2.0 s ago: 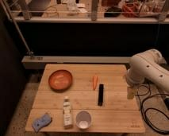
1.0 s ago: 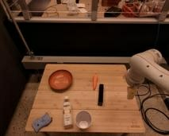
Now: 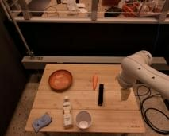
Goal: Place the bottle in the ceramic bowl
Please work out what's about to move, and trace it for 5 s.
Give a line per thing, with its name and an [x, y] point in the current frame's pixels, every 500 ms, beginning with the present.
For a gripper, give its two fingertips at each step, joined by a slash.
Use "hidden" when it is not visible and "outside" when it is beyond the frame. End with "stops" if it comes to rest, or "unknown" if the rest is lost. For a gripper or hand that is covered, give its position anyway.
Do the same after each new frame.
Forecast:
robot's right gripper: [125, 99]/[118, 80] [122, 101]/[113, 81] [118, 102]/[107, 83] [111, 103]/[99, 85] [106, 104]/[91, 87] [101, 105]/[86, 90] [96, 106]/[79, 93] [90, 106]/[72, 95] [87, 108]/[69, 98] [85, 109]/[66, 102] [83, 111]/[64, 104]

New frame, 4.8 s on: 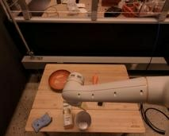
white labeled plastic bottle: [68, 113] [68, 113] [68, 113] [68, 113] [69, 114] [69, 114] [69, 114] [69, 115] [70, 117] [70, 119] [70, 118]
robot's right gripper: [84, 109]/[65, 103] [81, 112]/[62, 107] [79, 115]/[60, 111] [79, 117]/[60, 112] [76, 117]/[62, 114] [71, 117]/[67, 116] [71, 116]/[68, 115] [74, 115]/[64, 113] [77, 116]/[61, 112] [77, 117]/[60, 113] [78, 118]/[59, 113]

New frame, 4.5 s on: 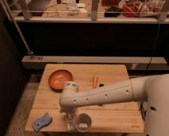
white labeled plastic bottle: [70, 119] [70, 118] [69, 118] [69, 118] [69, 116] [69, 113] [69, 114] [67, 119] [66, 122] stops
robot's right gripper: [77, 117]/[60, 113] [78, 118]/[59, 113] [77, 119]/[60, 115] [72, 118]/[66, 117] [70, 115]/[68, 115] [72, 115]/[65, 113] [77, 115]/[59, 110] [75, 115]/[60, 110] [77, 117]/[58, 111] [76, 118]/[58, 113] [74, 119]/[60, 114]

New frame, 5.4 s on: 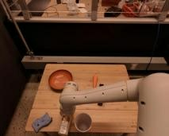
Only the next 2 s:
white labeled plastic bottle: [66, 122] [66, 121] [65, 119] [63, 117] [65, 120]
robot's right gripper: [69, 118]/[64, 116] [68, 116]/[65, 115] [69, 114]/[64, 113] [74, 114]/[58, 109] [74, 115]/[56, 109]

